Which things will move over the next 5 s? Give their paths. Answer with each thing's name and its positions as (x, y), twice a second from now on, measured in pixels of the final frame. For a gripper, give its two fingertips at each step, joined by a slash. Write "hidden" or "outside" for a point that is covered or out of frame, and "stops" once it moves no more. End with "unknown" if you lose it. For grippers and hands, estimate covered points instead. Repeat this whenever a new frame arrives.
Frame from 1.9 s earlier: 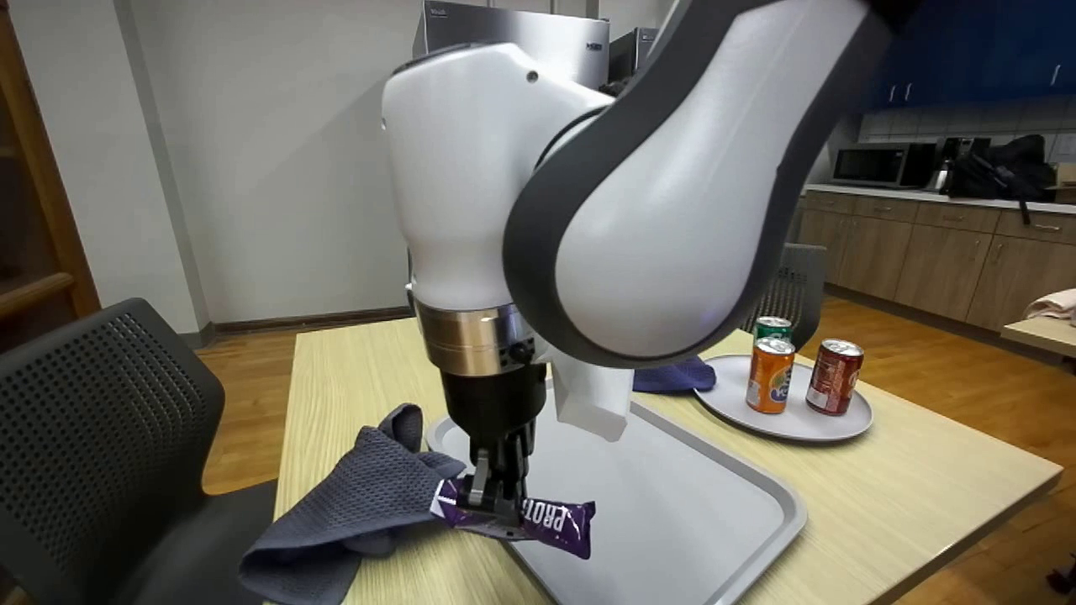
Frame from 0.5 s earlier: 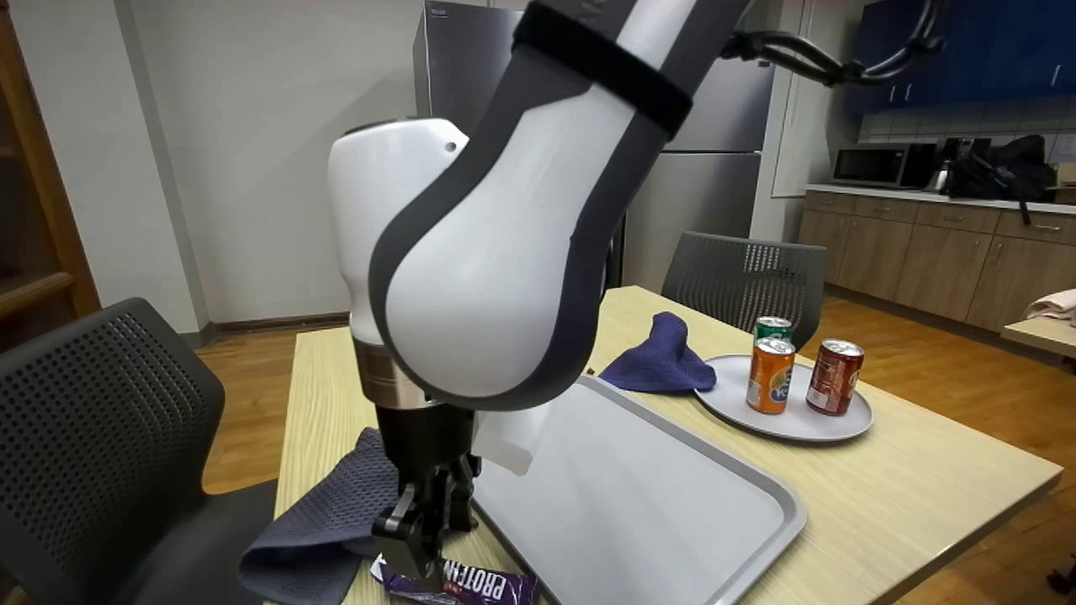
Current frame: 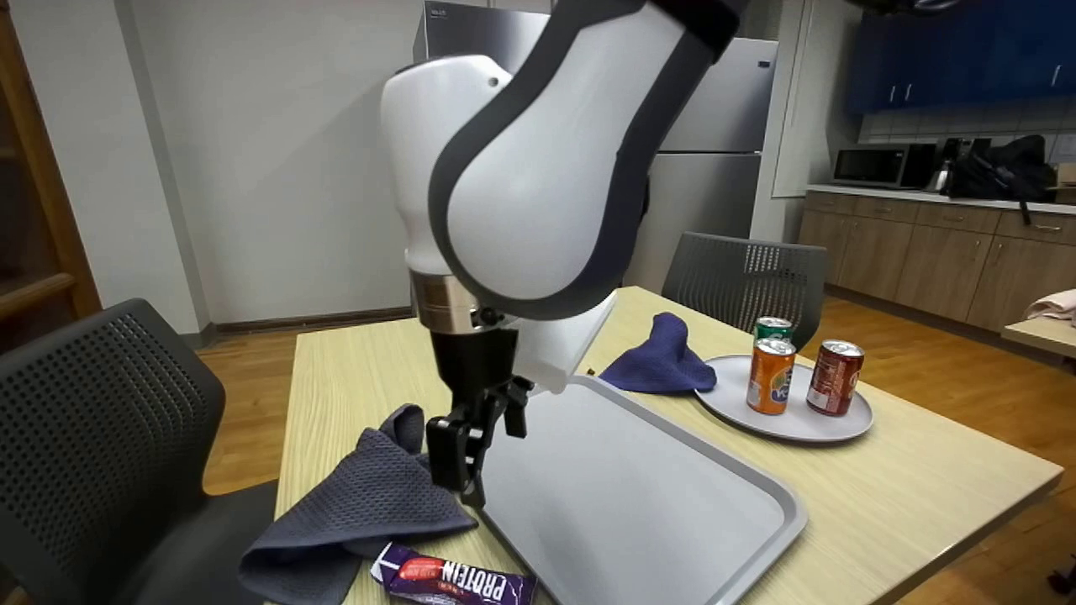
gripper: (512, 436)/(477, 500) (601, 384)/(564, 435) (685, 362)/(641, 404) (735, 353)/(690, 394) (740, 356)/(692, 395) (782, 344)/(721, 365) (803, 349)/(734, 356) (805, 357)/(736, 357) stops

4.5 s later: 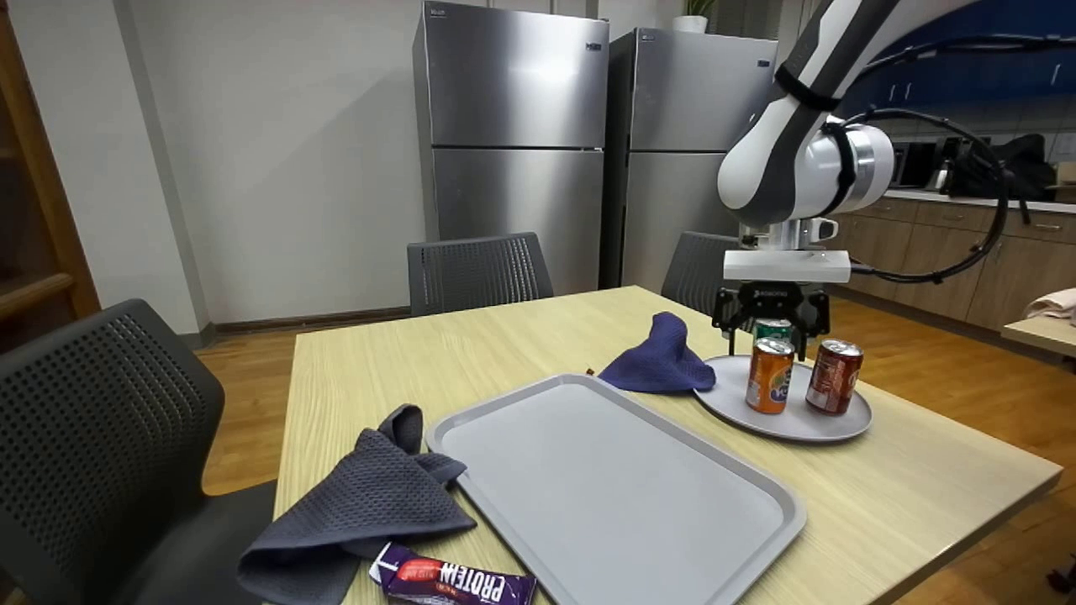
orange Fanta can: (770, 376) (770, 376) (770, 376) (770, 376) (770, 376) (770, 376) (765, 372) (745, 352) (708, 343) (656, 360) (609, 377)
gripper: (799, 358)/(735, 355) (803, 359)/(740, 356) (802, 358)/(739, 355) (802, 358)/(739, 355) (803, 360)/(740, 357) (800, 359)/(739, 356) (788, 362)/(747, 359) (778, 334)/(737, 332) (735, 325)/(695, 324) (680, 341)/(640, 340) (633, 360)/(593, 362)

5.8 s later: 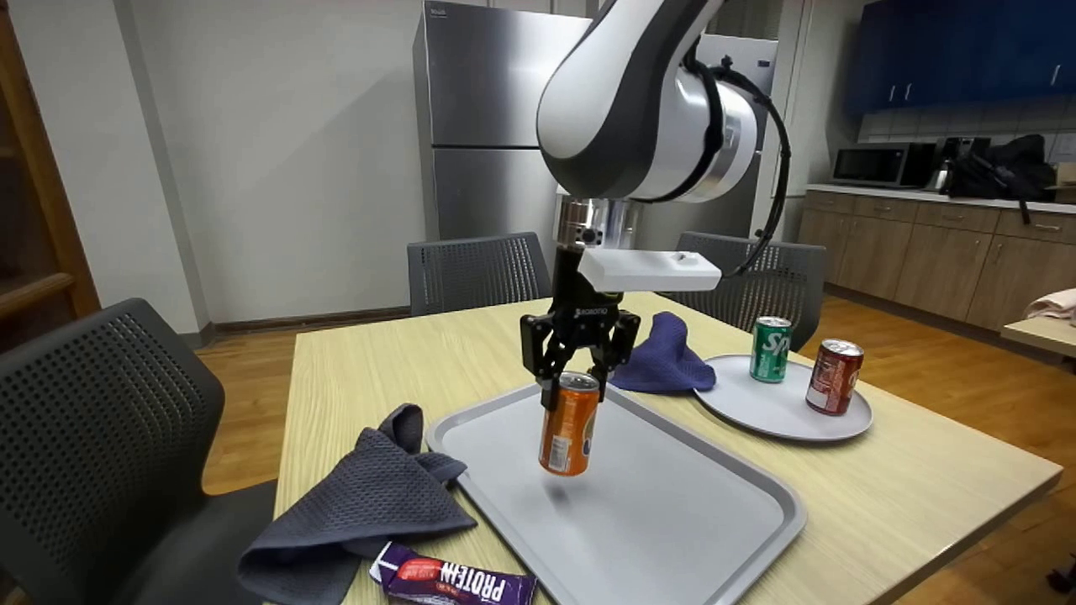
orange Fanta can: (570, 423) (567, 432) (564, 440) stops
gripper: (592, 399)/(552, 408) (589, 420)/(549, 432) (583, 417)/(545, 430) (582, 416)/(545, 430) (581, 415)/(544, 429) (591, 404)/(536, 426) (591, 382)/(536, 402) (616, 342)/(562, 357) (672, 323)/(619, 331) (734, 315)/(679, 320) (791, 306)/(733, 309)

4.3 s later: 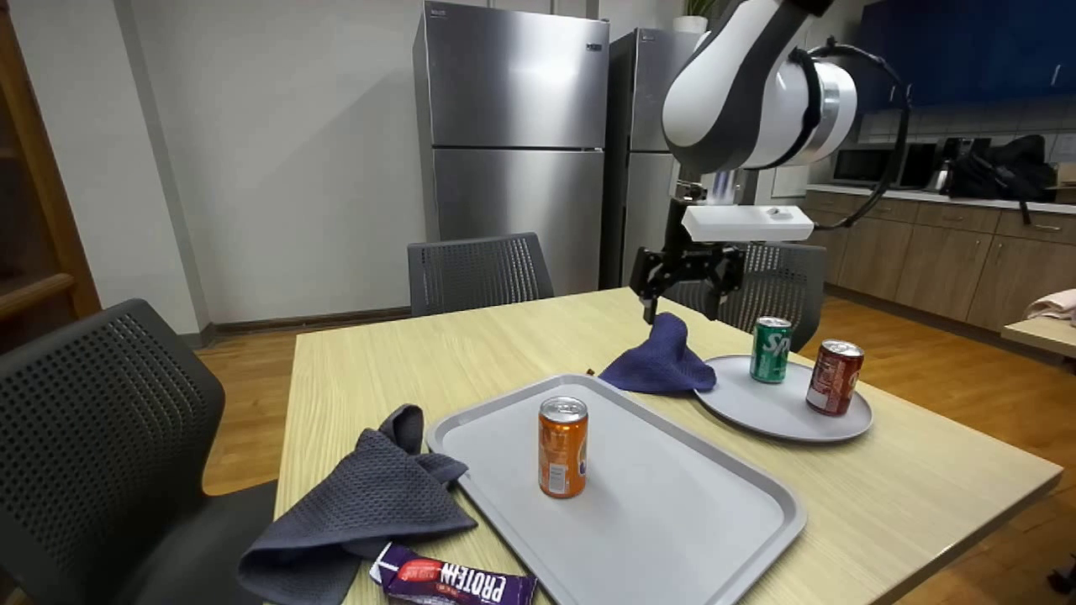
gripper: (706, 316)/(651, 322) (767, 311)/(711, 314) (807, 303)/(749, 305) (810, 308)/(753, 310) (811, 310)/(754, 312) (812, 315)/(756, 317) (806, 325)/(750, 326) (807, 325)/(752, 325) (802, 326)/(748, 327) (801, 335)/(748, 336) (799, 338)/(753, 338)

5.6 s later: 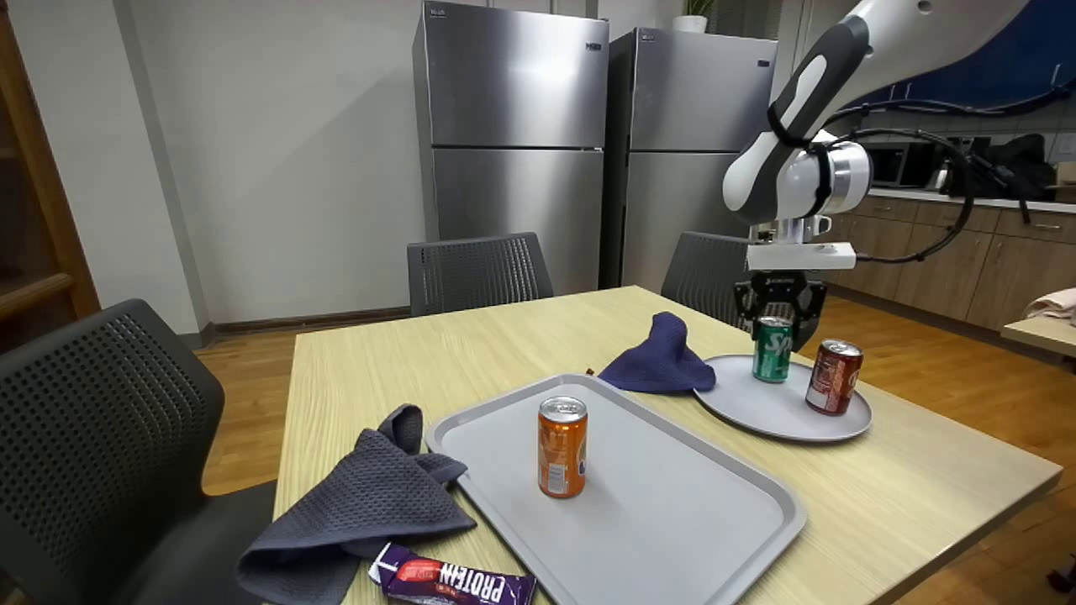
green Sprite can: (772, 350) (769, 322) (758, 310) (733, 315) (707, 328) (681, 340) (658, 356) (645, 374) (640, 394) (632, 400) (629, 400)
gripper: (794, 339)/(758, 340) (792, 312)/(756, 312) (782, 301)/(745, 300) (755, 306)/(718, 305) (725, 319)/(687, 319) (703, 326)/(664, 329) (677, 338)/(635, 342) (668, 359)/(625, 362) (664, 381)/(620, 383) (656, 386)/(612, 386) (653, 386)/(610, 386)

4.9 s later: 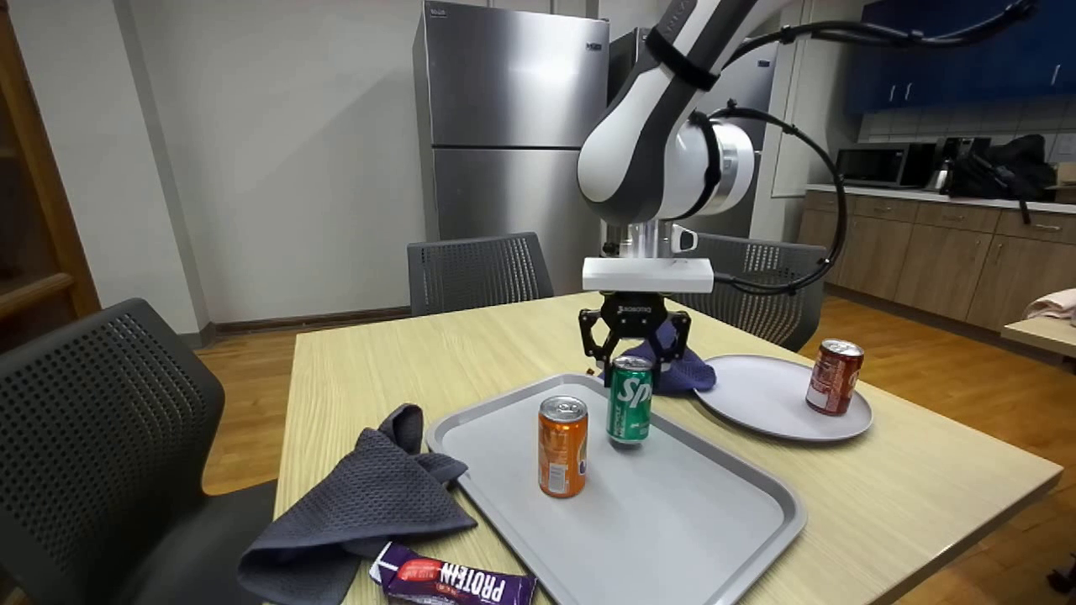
gripper: (653, 386)/(610, 386) (651, 389)/(609, 389) (659, 380)/(597, 379) (664, 342)/(602, 343) (690, 308)/(630, 306) (729, 290)/(669, 286) (760, 285)/(698, 281) (790, 282)/(728, 280) (836, 283)/(781, 287) (865, 299)/(821, 306) (868, 309)/(825, 315)

